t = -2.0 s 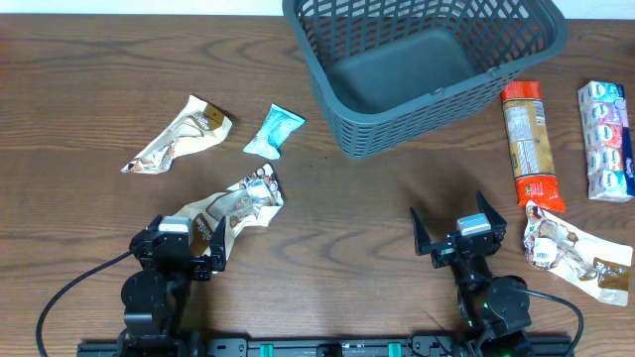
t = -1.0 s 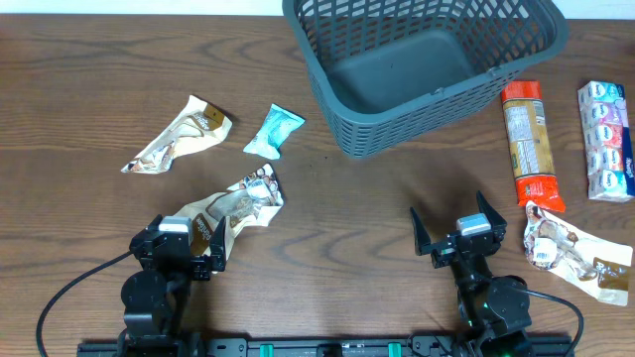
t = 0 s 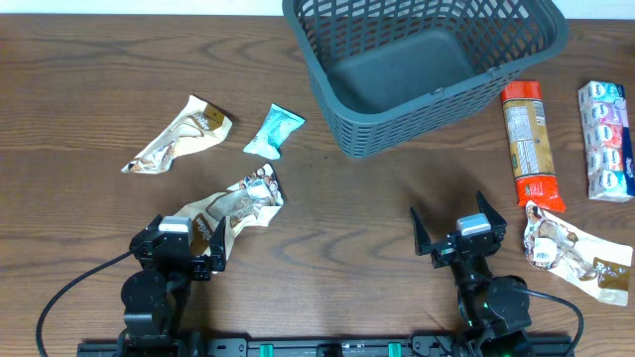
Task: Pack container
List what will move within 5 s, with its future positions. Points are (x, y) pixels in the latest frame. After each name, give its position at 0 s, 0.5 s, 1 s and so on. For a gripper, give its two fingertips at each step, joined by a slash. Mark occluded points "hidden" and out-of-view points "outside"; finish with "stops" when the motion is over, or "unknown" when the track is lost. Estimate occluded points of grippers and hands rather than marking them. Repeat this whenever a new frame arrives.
robot's left gripper: (163, 217)/(216, 221) (163, 217)/(216, 221) (163, 217)/(216, 221) (163, 217)/(216, 221) (163, 217)/(216, 221) (163, 217)/(216, 221) (163, 217)/(216, 221) (166, 218)/(218, 220) (218, 208)/(260, 226) (317, 177)/(348, 226) (344, 205)/(387, 248)
robot's right gripper: (417, 209)/(469, 195) (417, 209)/(469, 195) (417, 209)/(469, 195) (417, 209)/(469, 195) (417, 209)/(469, 195) (417, 209)/(469, 195) (417, 209)/(469, 195) (416, 210)/(468, 195) (443, 191)/(504, 182) (445, 159)/(511, 130) (474, 98)/(549, 74)

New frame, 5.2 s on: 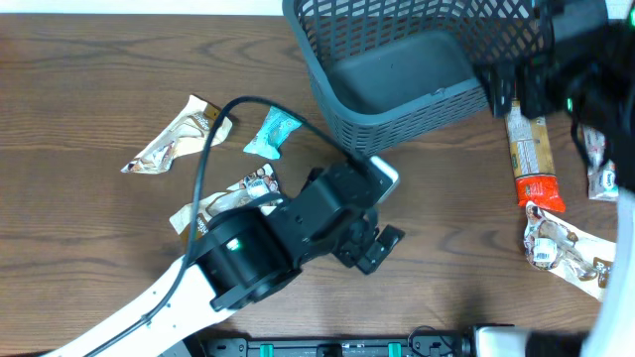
grey plastic basket: (421, 65) (421, 65) (421, 65) (421, 65) (421, 65) (422, 65) (426, 64) (431, 63) (436, 62) (441, 61) (443, 60)
robot's left gripper: (347, 188)/(394, 230) (344, 204)/(391, 244) (352, 219)/(379, 232) (388, 183)/(389, 183) (403, 177)/(404, 177) (397, 150)/(398, 150) (378, 135)/(378, 135) (350, 116)/(351, 116) (333, 106)/(334, 106) (322, 100)/(324, 100) (311, 99)/(333, 101)
robot's right gripper: (482, 61)/(553, 37) (482, 40)/(531, 24) (467, 36)/(487, 26) (491, 11)/(491, 11) (487, 28)/(487, 28) (484, 42)/(484, 42) (484, 51)/(484, 51) (482, 58)/(482, 58) (480, 70)/(480, 70) (454, 76)/(454, 76) (431, 75)/(463, 61)

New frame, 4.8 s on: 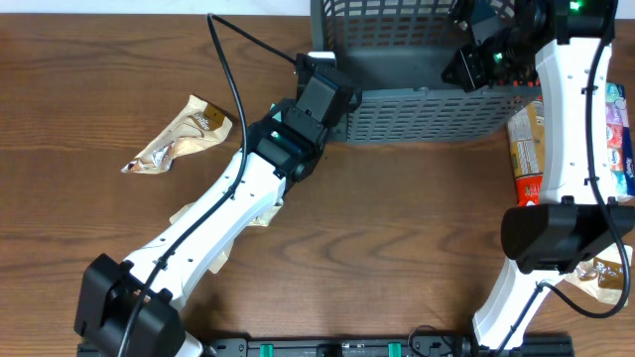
robot's left gripper: (319, 100)/(326, 100) (302, 95)/(331, 98) (253, 94)/(304, 98) (213, 111)/(278, 115) (212, 114)/(277, 118) (207, 125)/(271, 130) stops
robot's right gripper: (446, 76)/(447, 76) (427, 68)/(463, 53) (450, 16)/outside (603, 28)/outside outside (631, 44)/(631, 44) (593, 48)/(593, 48) (576, 33)/(576, 33) (562, 27)/(562, 27) (555, 25)/(555, 25) (553, 23)/(553, 23)

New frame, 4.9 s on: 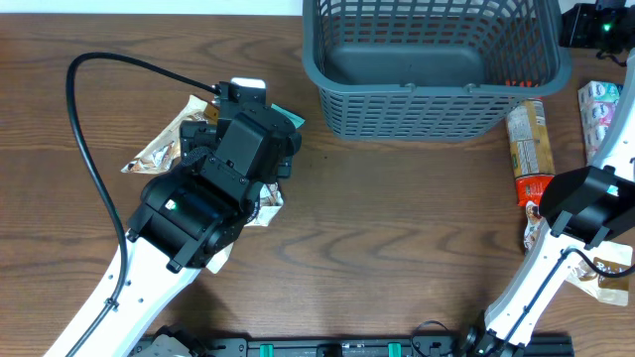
grey plastic basket: (435, 60) (423, 59) (404, 59) stops
orange-ended pasta packet: (531, 146) (531, 146) (531, 146) (531, 146) (531, 146) (531, 146) (531, 146) (531, 146) (531, 145) (534, 139) (553, 119)
robot's left gripper: (207, 125)/(271, 130) (207, 125)/(271, 130) (207, 125)/(271, 131) (191, 121)/(256, 124) (91, 123)/(157, 106) (67, 132)/(133, 111) stops
robot's right gripper: (554, 24)/(554, 24) (545, 20)/(549, 21) (535, 8)/(578, 14) outside outside (583, 102)/outside (564, 129)/(618, 131) (518, 144)/(563, 142) (508, 152)/(545, 149) (530, 149)/(530, 149) (553, 116)/(553, 116)

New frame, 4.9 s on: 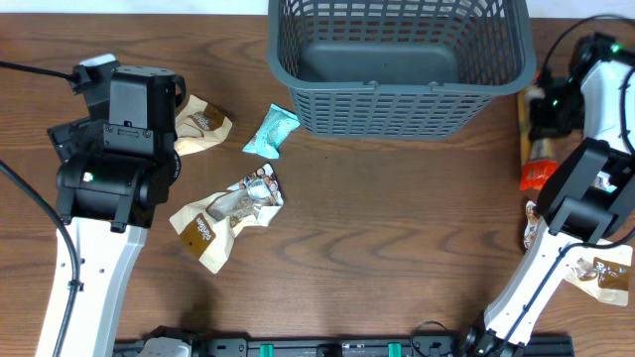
orange-ended pasta packet: (538, 129) (616, 79) (558, 46) (466, 16) (400, 83) stops
robot's right gripper: (540, 133)/(540, 133) outside outside (461, 1)/(461, 1) outside outside outside (606, 102)/outside (600, 118)/outside (619, 140)/outside (594, 160)/(633, 168)

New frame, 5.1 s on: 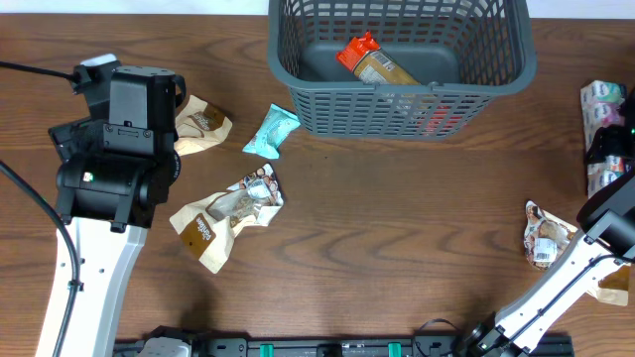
multicoloured tissue multipack: (608, 140) (611, 140) (611, 140) (603, 102) (583, 5) (456, 12) (419, 32) (389, 63) (368, 84) stops
robot's right gripper: (592, 162)/(631, 171) (579, 174)/(619, 183) (597, 175)/(603, 177) (602, 126)/(608, 128) outside (440, 20)/(448, 17) (423, 58)/(428, 53) (420, 72)/(445, 48) (436, 4)/outside (618, 10)/outside outside

